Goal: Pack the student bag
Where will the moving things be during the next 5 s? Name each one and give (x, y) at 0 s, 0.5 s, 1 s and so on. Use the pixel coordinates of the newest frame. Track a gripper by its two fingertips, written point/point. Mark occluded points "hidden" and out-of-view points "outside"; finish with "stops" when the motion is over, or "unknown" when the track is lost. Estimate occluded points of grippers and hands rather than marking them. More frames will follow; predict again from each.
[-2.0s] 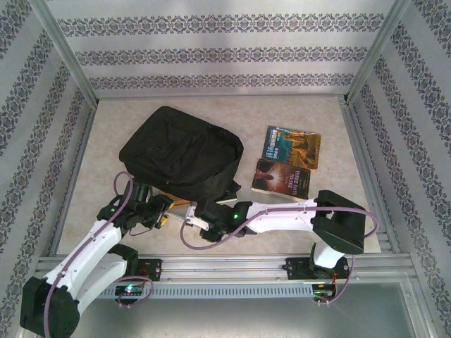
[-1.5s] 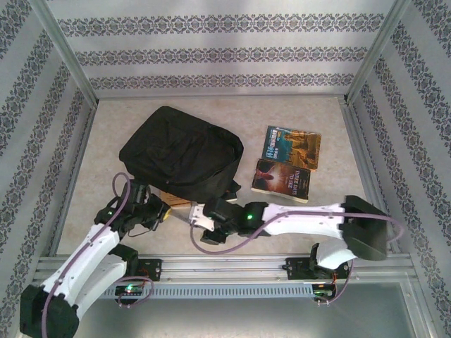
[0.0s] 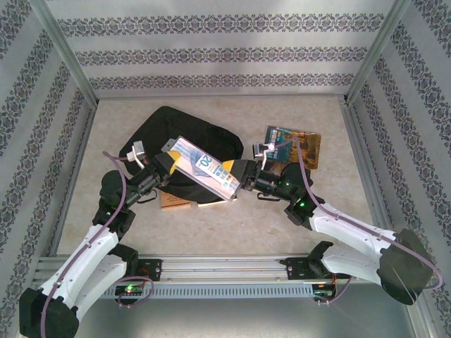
clear plastic pencil case: (202, 168) (226, 164) (251, 159) (275, 154) (279, 162) (271, 166) (255, 166) (223, 164) (200, 156) (181, 158) (174, 160)
robot's left gripper: (179, 154)/(179, 154) (179, 153)/(179, 153) (184, 157)/(185, 153) (206, 153)/(220, 154) (213, 163)/(227, 170) (220, 166)/(221, 167) (202, 145)/(202, 145) (191, 139)/(191, 139) (189, 134)/(189, 134) (187, 132)/(187, 132) (176, 123)/(176, 123)
robot's right gripper: (223, 165)/(223, 169) (226, 173)/(226, 176) (232, 172)/(232, 172) (284, 165)/(284, 165) (290, 171)/(290, 171) (286, 172)/(286, 173) (266, 173)/(266, 174) (238, 168)/(239, 169) (211, 158)/(212, 158) (178, 149)/(179, 151) (169, 146)/(180, 157)

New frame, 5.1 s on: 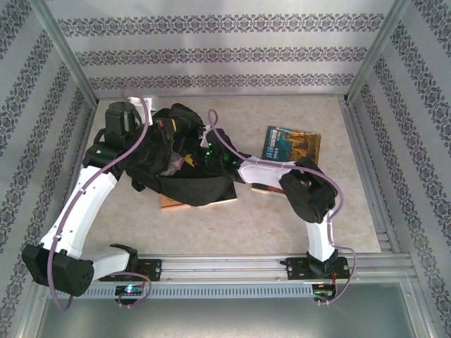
black backpack: (176, 155) (178, 159) (185, 161) (186, 162) (185, 162) (184, 162) (183, 162) (183, 162) (179, 161) (176, 161) (175, 161)
dark red book Three Days to See: (281, 180) (281, 180) (281, 180) (276, 183) (273, 185) (270, 186) (265, 190) (251, 200) (247, 201) (243, 201) (242, 201)
robot's left gripper: (173, 123)/(174, 123) (169, 129)/(170, 129) (184, 152)/(194, 152) (165, 149)/(187, 150) (155, 139)/(181, 140) (169, 151)/(195, 155) (168, 154)/(193, 159) (171, 156)/(195, 161) (176, 161)/(198, 165) (178, 165)/(199, 168) (178, 166)/(199, 169)
robot's right gripper: (172, 147)/(184, 157) (198, 149)/(213, 150) (284, 150)/(301, 163) (282, 176)/(299, 189) (256, 189)/(274, 200) (275, 162)/(295, 173) (269, 170)/(287, 181) (255, 192)/(275, 201) (257, 191)/(273, 198) (248, 190)/(260, 196) (249, 184)/(260, 190)

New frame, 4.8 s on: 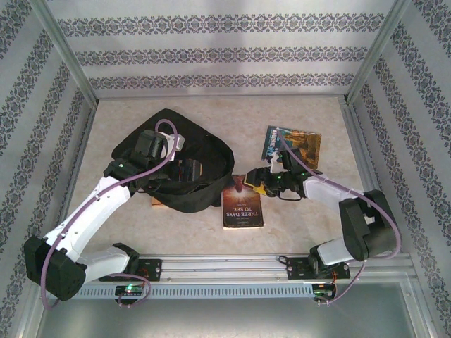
black backpack: (175, 161) (175, 161) (175, 161) (168, 159) (166, 159) stops
dark red book Three Days to See: (242, 201) (242, 201) (241, 201) (233, 200) (229, 199) (234, 192) (235, 179) (232, 173) (230, 172) (228, 166) (221, 141)
orange book: (167, 187) (167, 187) (166, 187) (159, 185) (156, 185) stops
robot's left gripper: (178, 166)/(199, 169) (180, 167)/(201, 170) (183, 170)/(203, 173) (183, 170)/(203, 173) (183, 171)/(203, 174) (181, 169)/(203, 173) (190, 159)/(209, 163) (211, 164)/(218, 169) (219, 164)/(217, 166) (219, 160)/(218, 160) (207, 133)/(207, 132)
robot's right gripper: (245, 181)/(254, 188) (251, 194)/(263, 199) (246, 191)/(258, 197) (240, 187)/(248, 193) (233, 186)/(239, 191) (234, 192)/(236, 193) (243, 173)/(244, 173) (233, 174)/(233, 174) (235, 169)/(235, 168) (236, 163)/(239, 159) (239, 161)/(242, 159)

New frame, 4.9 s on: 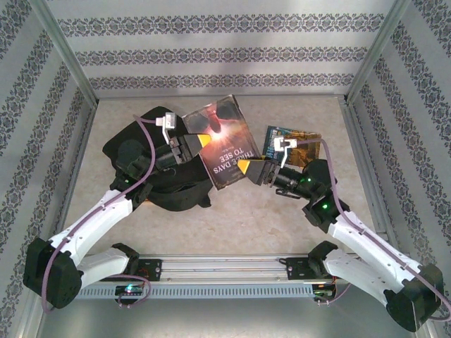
dark red book Three Days to See: (222, 142) (217, 134) (215, 133) (216, 134) (235, 144) (262, 160) (259, 165) (256, 165) (245, 164) (233, 161) (225, 161)
robot's left gripper: (210, 138)/(210, 138) (203, 132)/(203, 131) (200, 132)/(200, 132) (199, 132)/(199, 131) (196, 142)/(207, 141) (190, 174)/(205, 183) (187, 178)/(199, 186) (190, 174)/(191, 175) (188, 164)/(189, 165) (186, 161)/(188, 162) (184, 161)/(196, 166)
robot's right gripper: (239, 162)/(242, 159) (233, 148)/(234, 148) (229, 142)/(229, 143) (225, 146)/(225, 146) (246, 153)/(247, 154) (268, 167)/(269, 168) (266, 171)/(268, 171) (265, 171)/(267, 172) (248, 168)/(249, 169) (242, 165)/(243, 166) (226, 163)/(227, 165)

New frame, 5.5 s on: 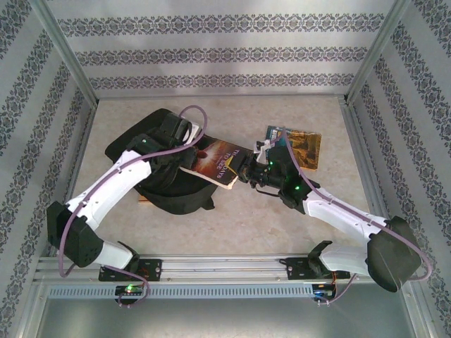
black backpack: (166, 161) (169, 162) (172, 163) (174, 164) (174, 163) (174, 162) (176, 164) (179, 166) stops
dark red book Three Days to See: (216, 161) (211, 161) (206, 160) (199, 159) (185, 157) (172, 154) hidden hidden hidden hidden hidden
teal and orange geography book: (292, 148) (292, 148) (292, 148) (292, 148) (292, 148) (292, 148) (292, 148) (292, 148) (287, 153) (281, 160) (273, 167)
robot's left gripper: (189, 152)/(192, 154) (185, 138)/(186, 138) (183, 135)/(184, 136) (184, 135)/(185, 136) (184, 131)/(186, 131) (177, 124)/(178, 124) (163, 121)/(164, 121) (182, 137)/(187, 136) (180, 134)/(193, 133) (175, 130)/(193, 130) (194, 129)/(213, 135)
robot's right gripper: (226, 163)/(226, 165) (227, 172)/(228, 173) (218, 169)/(219, 170) (208, 160)/(209, 161) (174, 151)/(175, 153) (161, 151)/(173, 159) (192, 143)/(205, 144) (267, 131)/(276, 134) (300, 137)/(310, 143) (298, 154)/(305, 160) (265, 180)/(273, 186)

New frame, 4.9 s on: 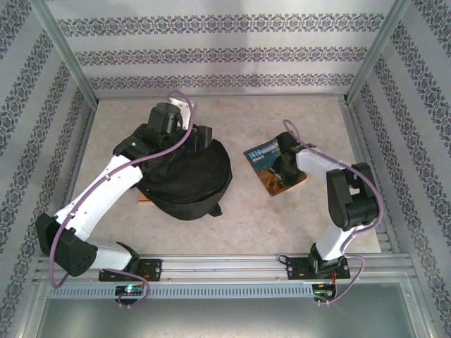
teal and orange geography book: (276, 165) (265, 174) (255, 178) (246, 178) (237, 179) (231, 178) (239, 174) (251, 163) (237, 149) (225, 137) (226, 134)
robot's left gripper: (189, 127)/(209, 131) (192, 138)/(212, 145) (191, 142)/(210, 148) (192, 140)/(211, 147) (194, 141)/(212, 147) (194, 142)/(213, 149) (195, 142)/(213, 149) (195, 144)/(215, 151) (193, 127)/(214, 132) (209, 136)/(219, 137) (214, 131)/(214, 131)
robot's right gripper: (274, 175)/(282, 182) (256, 176)/(270, 182) (273, 162)/(291, 165) (261, 171)/(272, 175) (252, 172)/(256, 174) (244, 169)/(248, 172) (242, 173)/(242, 173) (265, 155)/(266, 155) (254, 137)/(254, 137) (243, 135)/(243, 135) (248, 131)/(250, 131)

